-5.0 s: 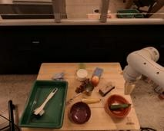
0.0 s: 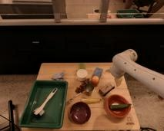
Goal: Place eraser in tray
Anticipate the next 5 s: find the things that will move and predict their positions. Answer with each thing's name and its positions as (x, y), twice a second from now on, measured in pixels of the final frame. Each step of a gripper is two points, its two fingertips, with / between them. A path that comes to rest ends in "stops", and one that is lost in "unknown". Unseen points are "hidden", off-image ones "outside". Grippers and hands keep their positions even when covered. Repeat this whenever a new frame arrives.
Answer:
robot's right gripper: (118, 86)/(107, 73) (118, 86)/(106, 73) (119, 86)/(106, 74) (119, 86)/(106, 75) (119, 87)/(105, 77) (118, 87)/(105, 77) (117, 90)/(103, 80) (115, 92)/(102, 82) (114, 94)/(101, 83) (113, 94)/(100, 84) (109, 93)/(103, 88)

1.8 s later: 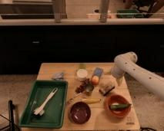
whiteboard eraser with dark felt: (107, 90) (107, 90) (107, 90) (107, 90) (107, 90) (107, 90) (107, 89) (106, 89) (107, 89) (106, 88) (102, 88)
robot's right gripper: (119, 86)/(106, 76) (119, 87)/(105, 77) (118, 89)/(104, 79) (116, 91)/(102, 81) (114, 93)/(101, 83) (113, 94)/(100, 83) (110, 94)/(102, 87) (107, 91)/(106, 89) (107, 90)/(106, 89) (108, 89)/(107, 88) (109, 86)/(108, 85)

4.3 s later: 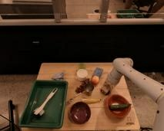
whiteboard eraser with dark felt: (107, 88) (104, 88) (100, 88) (97, 87) (94, 87) (90, 87) (87, 86) (84, 86) (80, 86) (76, 87) (73, 88)
robot's right gripper: (107, 89)/(107, 89) (109, 87)/(108, 86) (109, 84)/(108, 83) (109, 83)/(108, 82) (105, 81)/(104, 80) (100, 81)/(99, 80) (95, 82)/(94, 81) (88, 83)/(87, 82) (82, 84)/(81, 83) (76, 85)/(75, 85) (72, 88)/(71, 87)

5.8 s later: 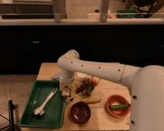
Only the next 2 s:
whiteboard eraser with dark felt: (66, 90) (64, 92) (63, 94) (60, 95) (56, 96)
robot's right gripper: (66, 91)/(65, 91) (64, 92)/(63, 92) (63, 94)/(62, 94) (60, 95)/(59, 95) (55, 96)/(54, 97)

